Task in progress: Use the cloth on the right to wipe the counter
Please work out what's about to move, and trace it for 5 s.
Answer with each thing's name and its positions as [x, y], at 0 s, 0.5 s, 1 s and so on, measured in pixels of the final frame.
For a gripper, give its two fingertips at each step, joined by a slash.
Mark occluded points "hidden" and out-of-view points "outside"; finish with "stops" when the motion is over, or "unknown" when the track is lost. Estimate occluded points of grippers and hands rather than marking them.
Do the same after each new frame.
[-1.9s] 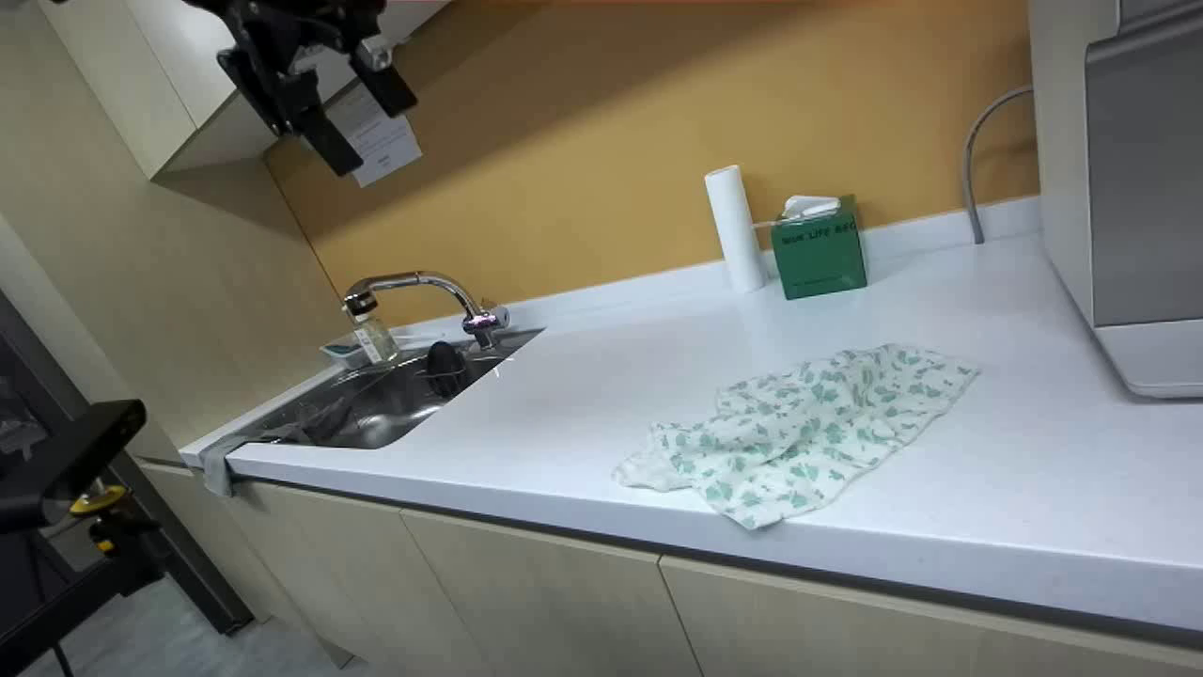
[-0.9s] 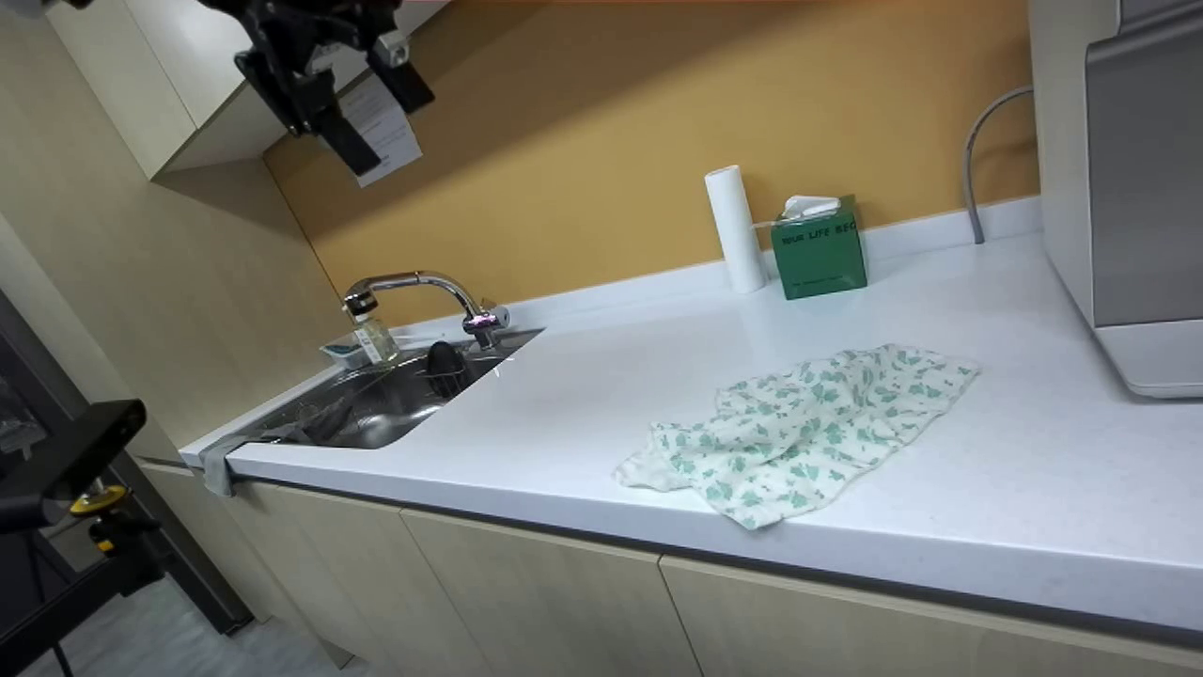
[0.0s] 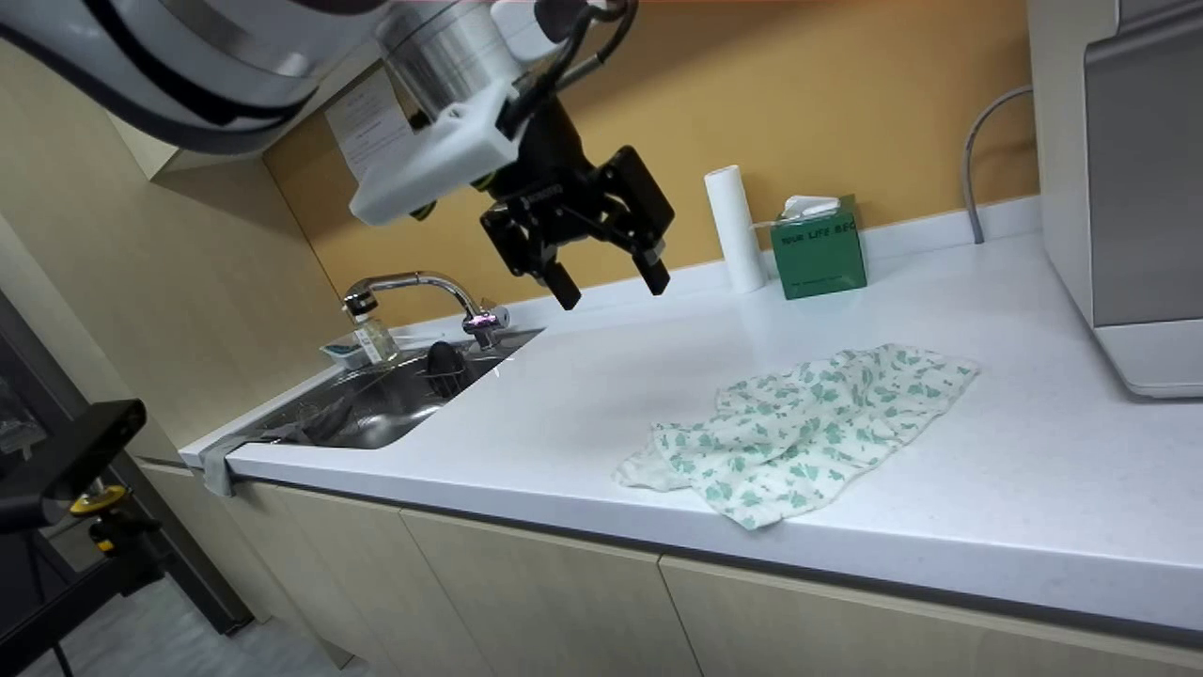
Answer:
white cloth with green pattern: [803, 429] [803, 429] [803, 429] [803, 429] [803, 429] [811, 422] [780, 408] [861, 368] [873, 386] [880, 408] [887, 431]
gripper: [658, 284]/[577, 301] [668, 311]/[584, 329] [711, 421]/[622, 429] [751, 428]/[666, 433] [759, 455]/[691, 458] [743, 454]/[719, 455] [692, 427]/[689, 427] [759, 373]/[755, 373] [846, 358]/[842, 358] [850, 387]/[847, 386] [773, 445]/[769, 444]

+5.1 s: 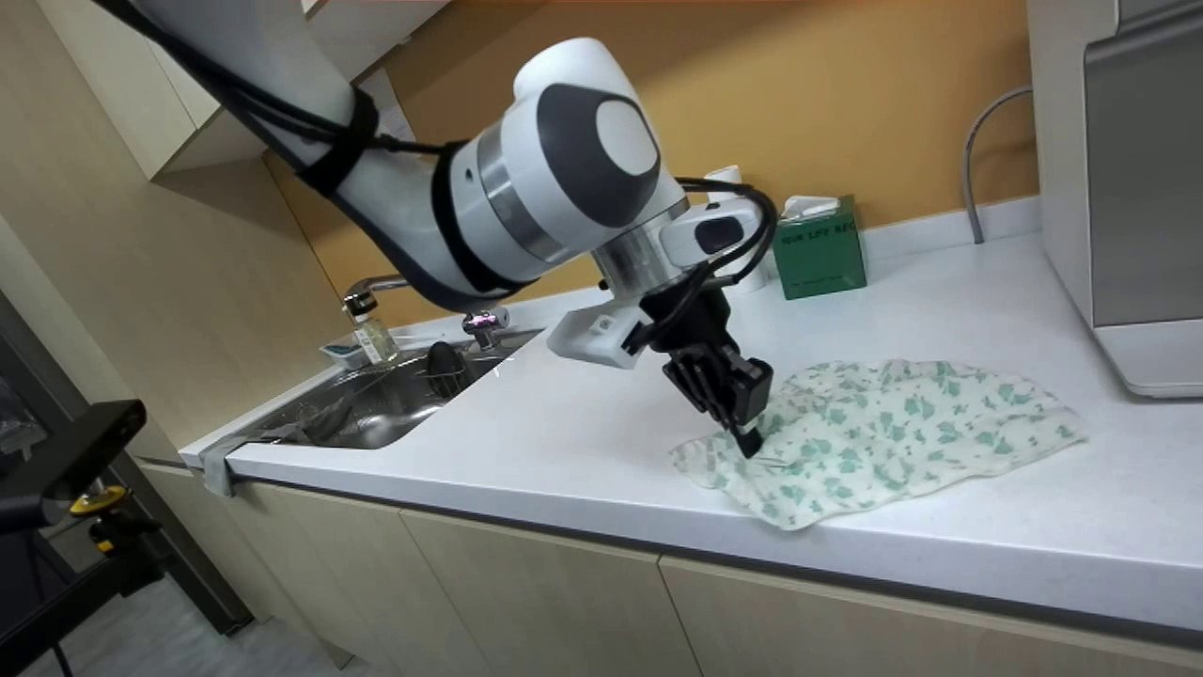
white cloth with green pattern: [876, 436] [744, 452] [737, 433] [827, 405] [915, 383] [985, 396] [1001, 428] [921, 468] [778, 490] [713, 479] [743, 456]
gripper: [755, 448]/[751, 447] [633, 436]/[630, 435] [653, 416]/[650, 415] [715, 372]/[712, 372] [832, 338]/[829, 338] [891, 327]/[887, 327] [909, 384]/[905, 384] [832, 460]/[828, 459] [658, 460]/[656, 459] [636, 440]/[633, 439] [705, 407]/[702, 406]

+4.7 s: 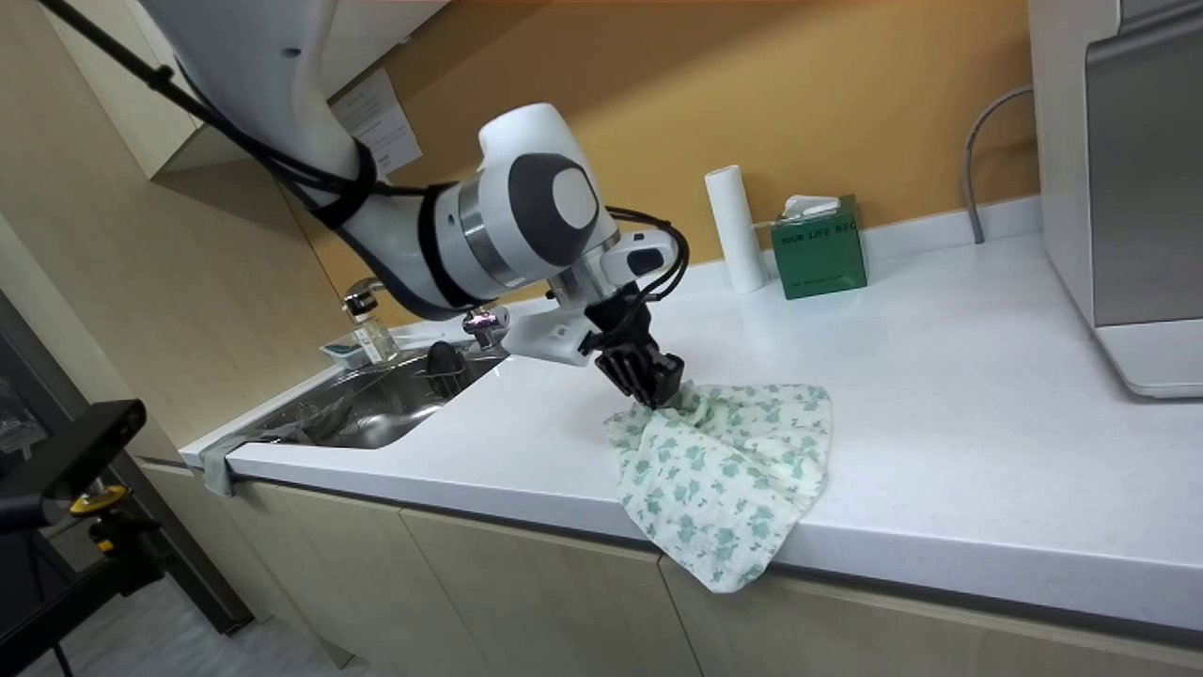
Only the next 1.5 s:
white cloth with green pattern: [722, 470] [762, 444] [785, 441] [806, 440]
gripper: [668, 423]/[666, 422] [714, 399]/[711, 399] [744, 395]/[741, 394] [760, 366]/[726, 358]

